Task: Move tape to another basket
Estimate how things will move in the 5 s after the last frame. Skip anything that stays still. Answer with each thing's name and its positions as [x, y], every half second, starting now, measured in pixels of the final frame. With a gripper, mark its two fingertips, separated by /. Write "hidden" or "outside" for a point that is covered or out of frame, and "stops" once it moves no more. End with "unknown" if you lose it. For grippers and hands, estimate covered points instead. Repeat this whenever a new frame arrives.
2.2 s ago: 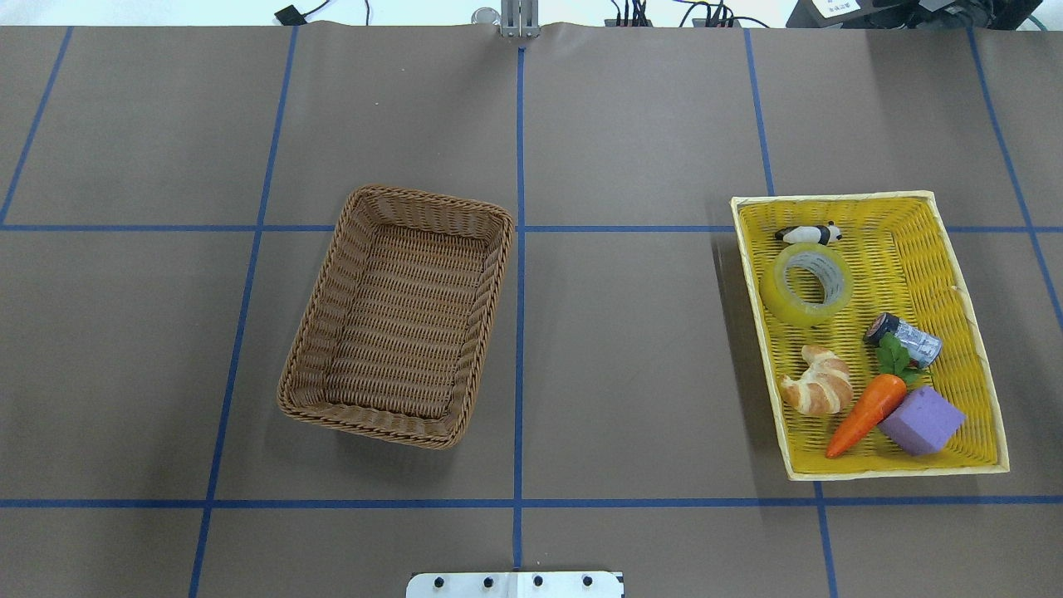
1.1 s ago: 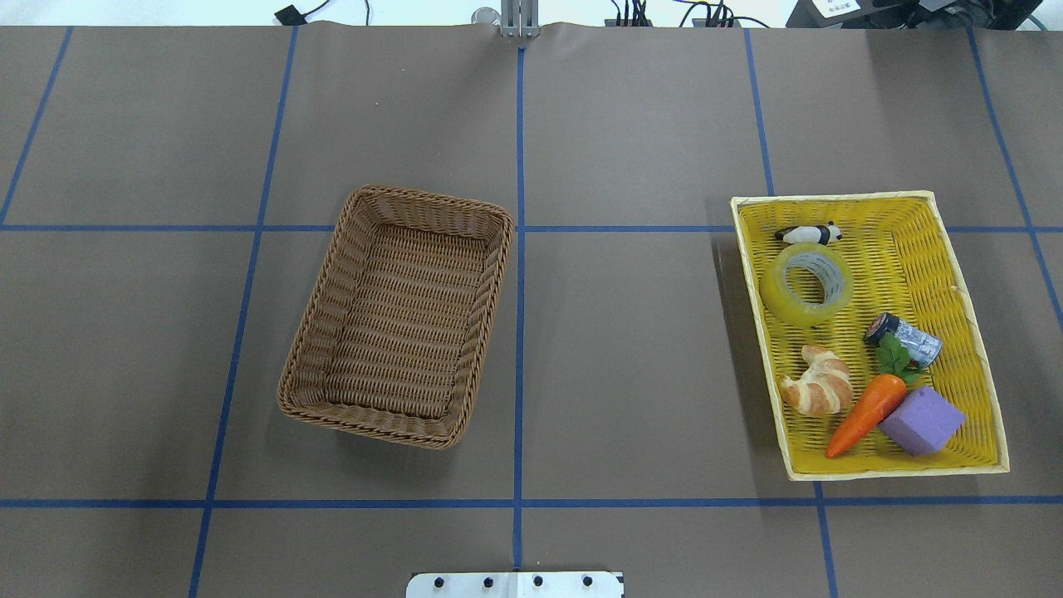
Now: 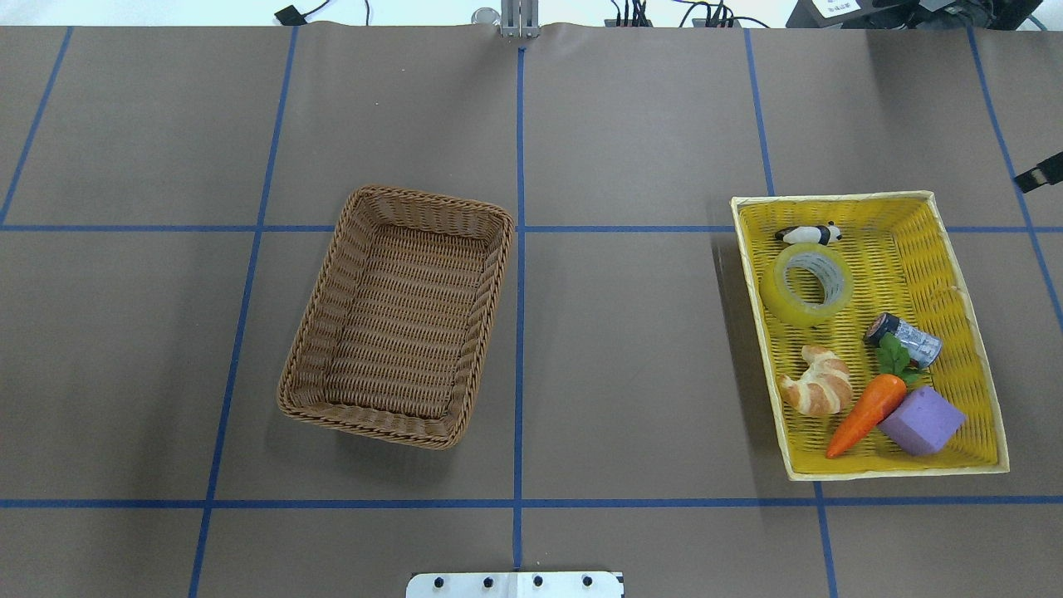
yellow tape roll: [807, 282] [807, 282] [807, 282] [809, 281] [815, 273] [822, 265] [836, 229] [812, 191] [774, 163] [681, 167] [572, 189]
robot's left gripper: outside outside outside outside outside outside outside outside outside [66, 135]/[63, 68] [194, 151]/[184, 65]
robot's right gripper: [981, 194]/[1025, 167] [858, 250]/[896, 221] [838, 273]/[874, 245] [820, 289]/[856, 264] [817, 291]/[846, 272] [830, 266]/[840, 260] [855, 225]/[865, 221] [827, 185]/[840, 186] [781, 170]/[792, 176] [683, 186]/[693, 198] [585, 222]/[593, 236]

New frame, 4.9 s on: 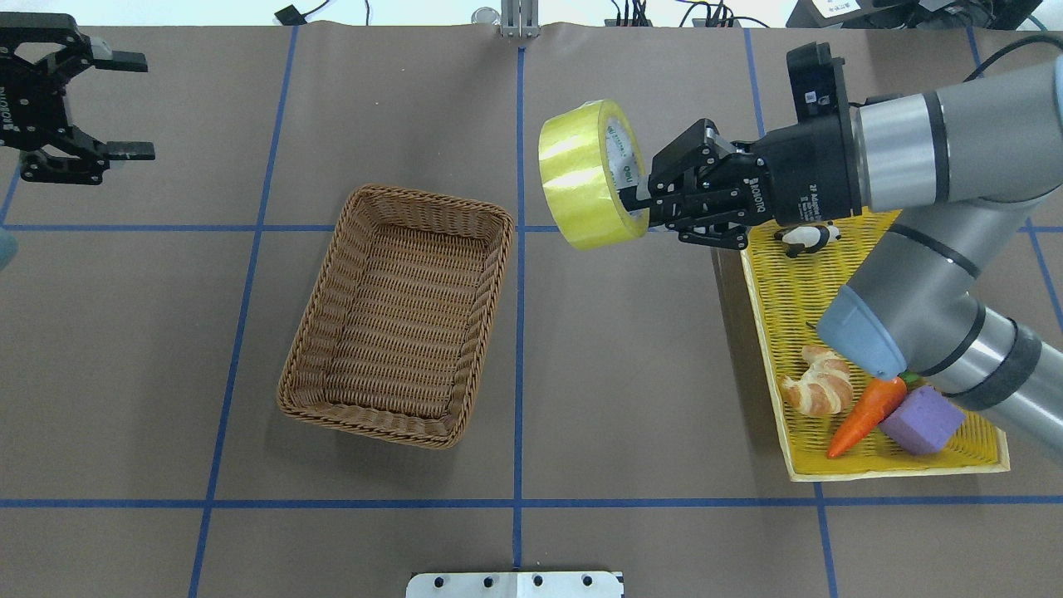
yellow tape roll: [593, 174] [521, 225] [473, 258] [468, 266] [466, 270] stops
robot's left gripper: [158, 147]/[150, 66] [281, 152]/[261, 52] [373, 158]/[351, 50] [412, 209]/[407, 103] [427, 242]/[428, 136] [432, 243]/[433, 135] [440, 253]/[442, 149] [450, 260]/[454, 168] [456, 253]/[460, 179] [463, 235]/[465, 202] [464, 232]/[465, 206]
robot's right gripper: [613, 205]/[622, 219] [537, 257]/[543, 272] [488, 290]/[494, 304] [484, 296]/[491, 310] [482, 299]/[489, 314] [482, 302]/[488, 316] [481, 303]/[488, 317] [482, 302]/[488, 317] [481, 302]/[488, 316] [480, 293]/[492, 320] [487, 274]/[512, 335]

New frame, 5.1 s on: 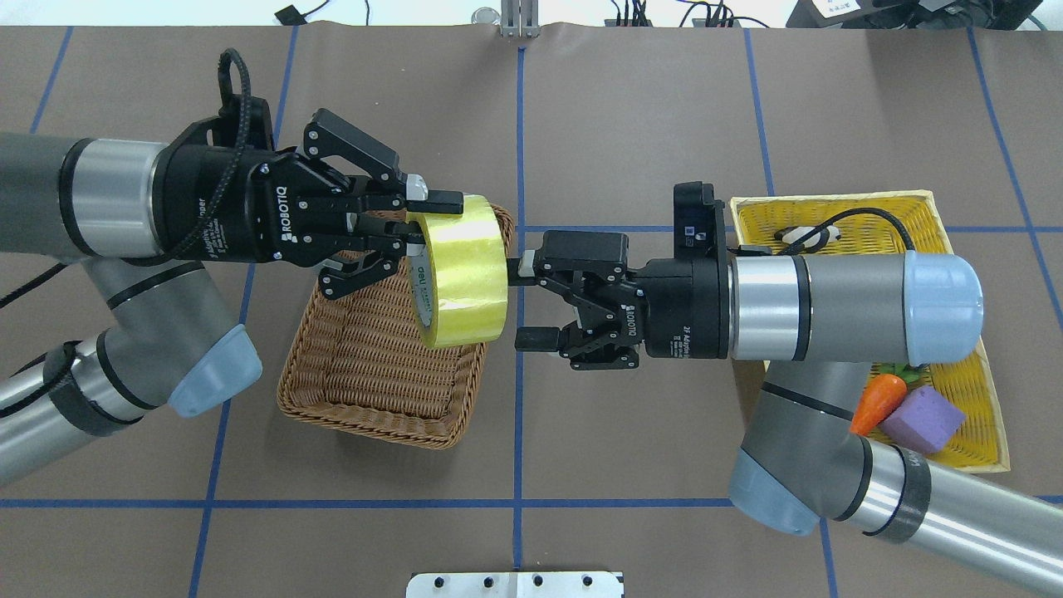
yellow tape roll: [458, 271] [455, 271] [451, 256] [433, 257] [414, 289] [404, 298] stops
robot's left gripper: [464, 232]/[465, 206] [460, 233]/[462, 208] [462, 221]/[466, 199] [453, 220]/[462, 202] [441, 268]/[454, 256] [432, 284]/[445, 275] [425, 288]/[438, 281] [399, 293]/[439, 277] [249, 250]/[325, 249] outside/[63, 208] outside
robot's right gripper: [489, 275]/[514, 336] [556, 257]/[582, 303] [686, 140]/[720, 182] [783, 59]/[830, 95] [869, 43]/[930, 55] [908, 74]/[975, 66] [923, 97]/[991, 82] [935, 97]/[1004, 84] [995, 103]/outside outside outside

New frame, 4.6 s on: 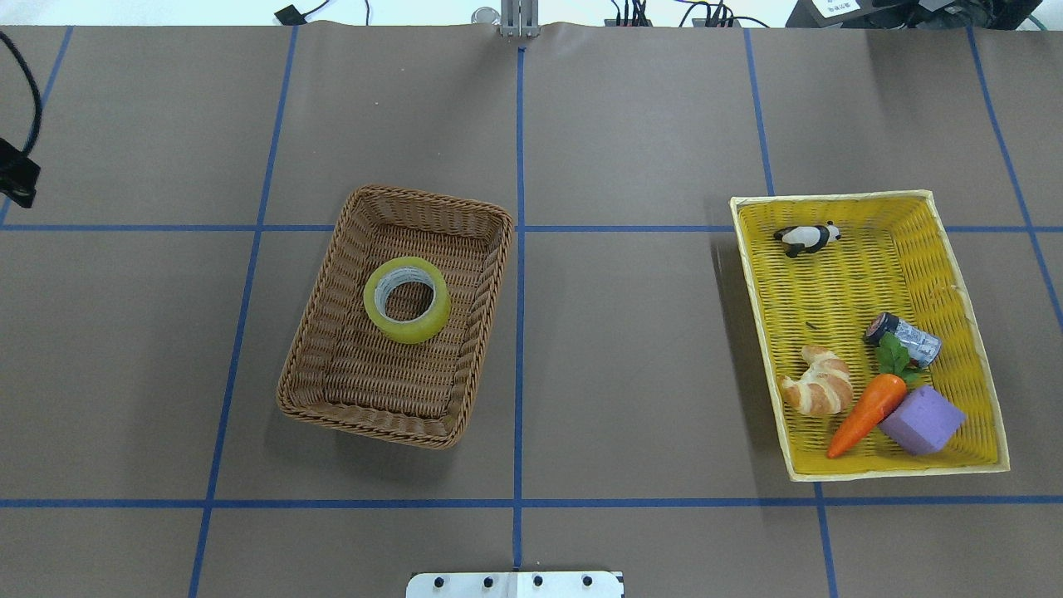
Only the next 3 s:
robot's left gripper: outside/[29, 201] outside outside outside stops

